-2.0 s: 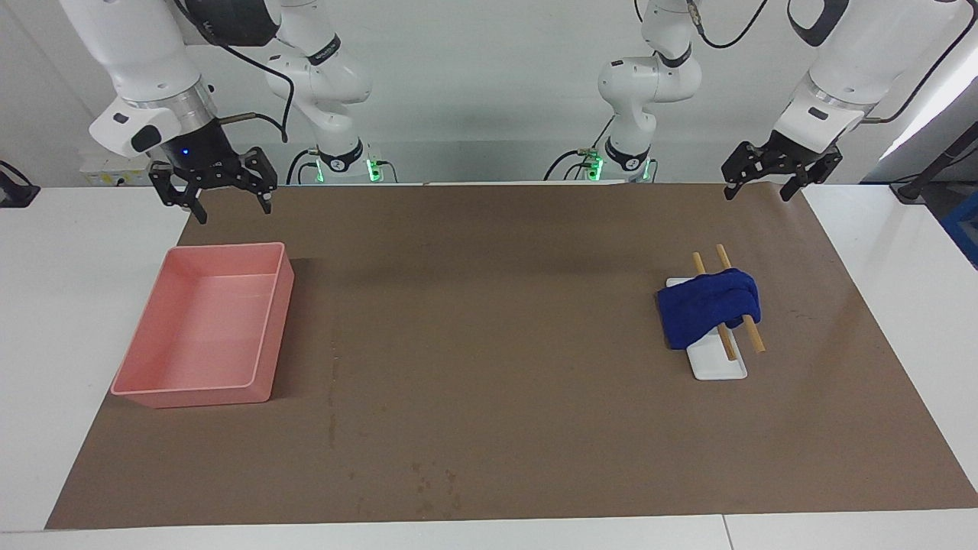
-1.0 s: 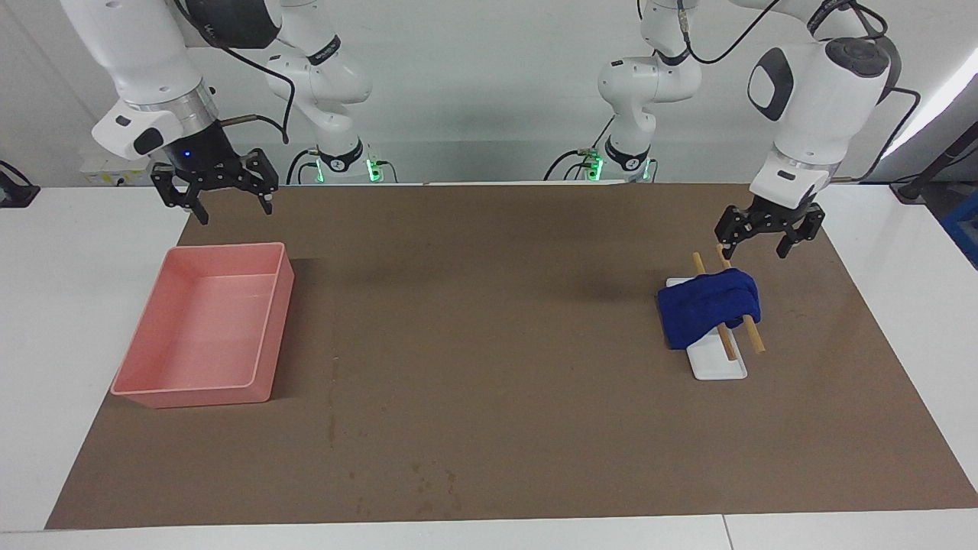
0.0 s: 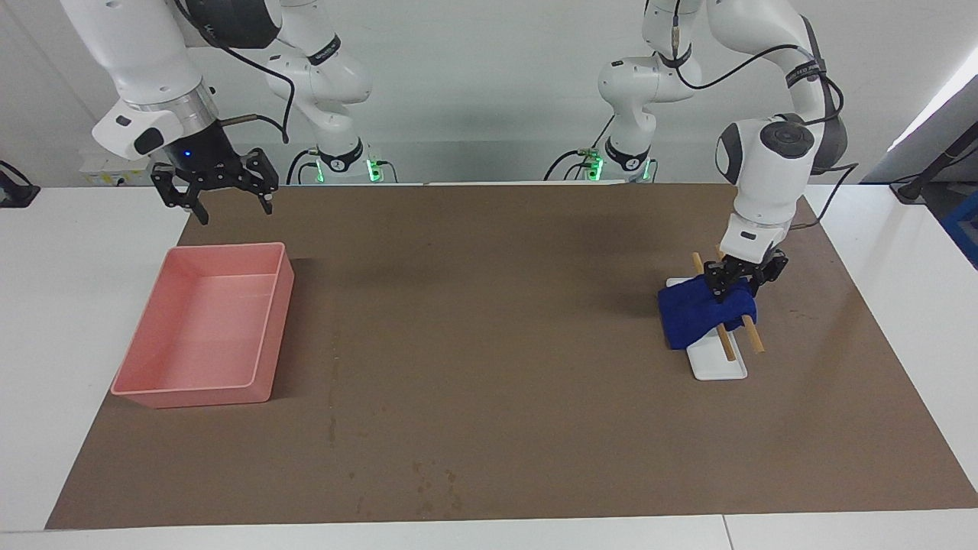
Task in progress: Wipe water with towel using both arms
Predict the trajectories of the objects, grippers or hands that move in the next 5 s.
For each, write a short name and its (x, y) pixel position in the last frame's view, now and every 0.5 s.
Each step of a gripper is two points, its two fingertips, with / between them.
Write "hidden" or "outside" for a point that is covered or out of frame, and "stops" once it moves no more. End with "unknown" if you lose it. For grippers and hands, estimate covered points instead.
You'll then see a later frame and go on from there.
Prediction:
blue towel: (707, 309) (714, 307) (709, 301) (612, 271) (536, 253) (504, 244) (465, 226) (435, 208) stops
robot's left gripper: (720, 302)/(752, 296) (741, 297)/(751, 295) (724, 283)/(732, 281) (640, 261)/(642, 256) (555, 235)/(554, 228) (517, 222)/(514, 214) (488, 208)/(486, 201) (453, 188)/(452, 181) (446, 186)/(446, 178) stops
robot's right gripper: (208, 220)/(267, 211) (208, 220)/(267, 210) (209, 217)/(268, 208) (212, 215)/(271, 206) (246, 214)/(302, 195) (314, 210)/(362, 185) (368, 210)/(408, 185) (405, 216)/(438, 191) (409, 217)/(440, 193) (419, 212)/(426, 207) (416, 211)/(422, 207)

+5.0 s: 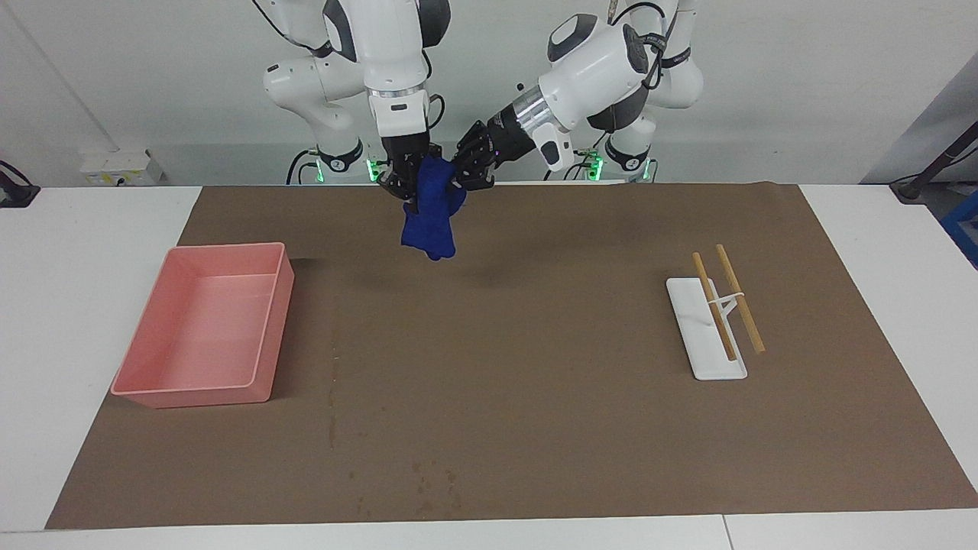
blue towel: (432, 209) (395, 228) (344, 242) (324, 259) (331, 269) (339, 299) (337, 318) (324, 336) (325, 366) (328, 389) (333, 400)
robot's left gripper: (445, 187)/(445, 176) (509, 226)/(505, 196) (603, 259)/(606, 238) (640, 249)/(673, 236) (683, 225)/(731, 221) (694, 224)/(743, 222) (724, 221)/(772, 220) (727, 220)/(776, 219) (733, 187)/(784, 188) (728, 190)/(779, 191) (726, 191)/(778, 192)
robot's right gripper: (415, 211)/(421, 207) (375, 220)/(382, 215) (320, 237)/(327, 232) (307, 247)/(313, 243) (315, 258)/(322, 254) (327, 299)/(334, 295) (319, 321)/(326, 317) (303, 344)/(310, 340) (307, 372)/(314, 367) (310, 395)/(318, 391) (328, 399)/(335, 396)

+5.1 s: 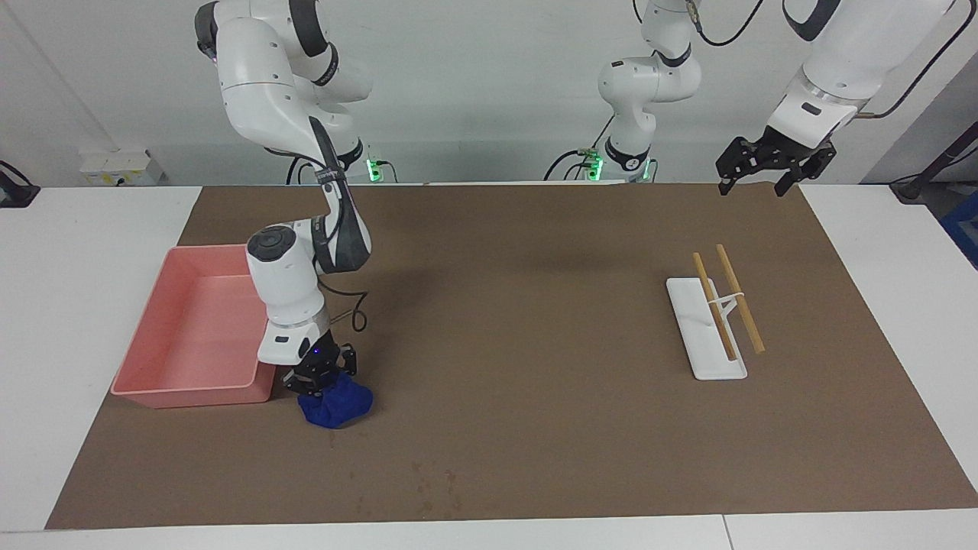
blue towel: (335, 402) (336, 389) (338, 375) (339, 351) (343, 330) (347, 312) (348, 305) (348, 301) (345, 280) (323, 262) (288, 258)
robot's right gripper: (328, 399)/(335, 395) (330, 382)/(338, 379) (333, 362)/(341, 359) (338, 338)/(345, 335) (342, 317)/(349, 313) (347, 299)/(354, 296) (348, 292)/(355, 289) (346, 288)/(353, 285) (334, 260)/(341, 256) (313, 241)/(321, 237) (259, 239)/(268, 236)

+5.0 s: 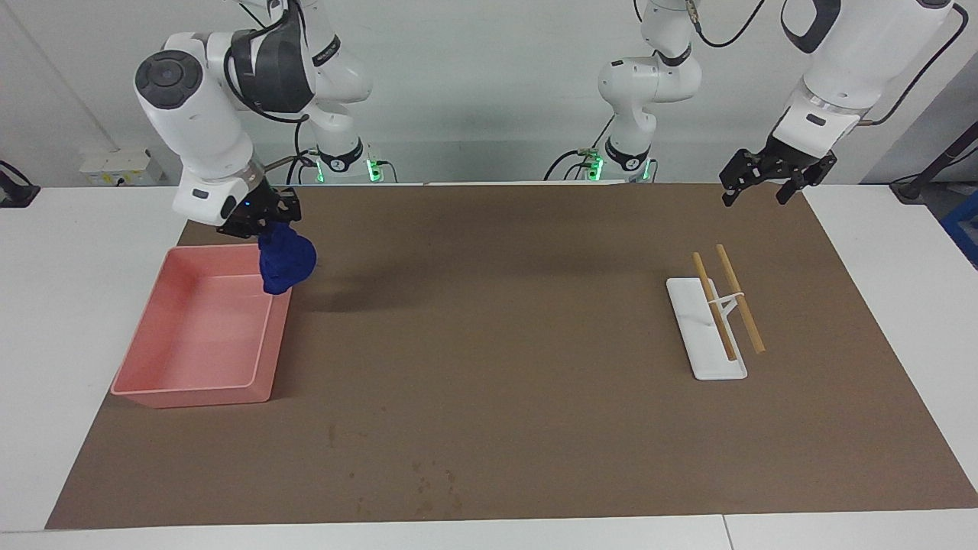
blue towel: (286, 258) (219, 288) (217, 322) (226, 338) stops
robot's right gripper: (255, 239)/(264, 236) (187, 269)/(196, 265) (201, 318)/(210, 313) (188, 321)/(220, 305) (188, 276)/(243, 254) (210, 221)/(270, 202) (221, 206)/(281, 191) (215, 205)/(276, 193) (209, 220)/(271, 205) (208, 213)/(269, 199) (202, 206)/(263, 194)

